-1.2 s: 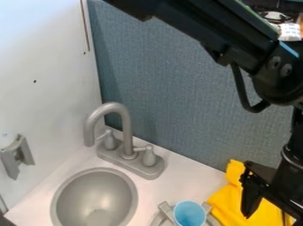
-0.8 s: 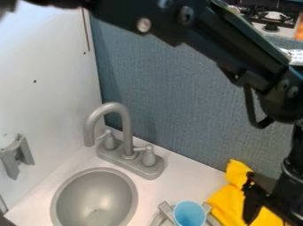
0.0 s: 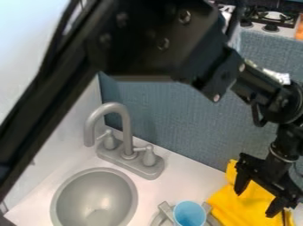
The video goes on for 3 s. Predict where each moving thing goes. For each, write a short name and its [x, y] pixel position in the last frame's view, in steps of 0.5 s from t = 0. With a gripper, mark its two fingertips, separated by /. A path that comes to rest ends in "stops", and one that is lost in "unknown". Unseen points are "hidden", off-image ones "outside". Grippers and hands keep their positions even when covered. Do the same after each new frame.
yellow cloth: [250, 207] [250, 207] [243, 204] [228, 196] [213, 188] [203, 187] [194, 187]
black robot gripper: [238, 194]/[269, 216] [233, 202]/[260, 222] [223, 205]/[249, 221] [201, 197]/[229, 209] [180, 190]/[208, 196] [180, 180]/[212, 189] [179, 170]/[216, 182]

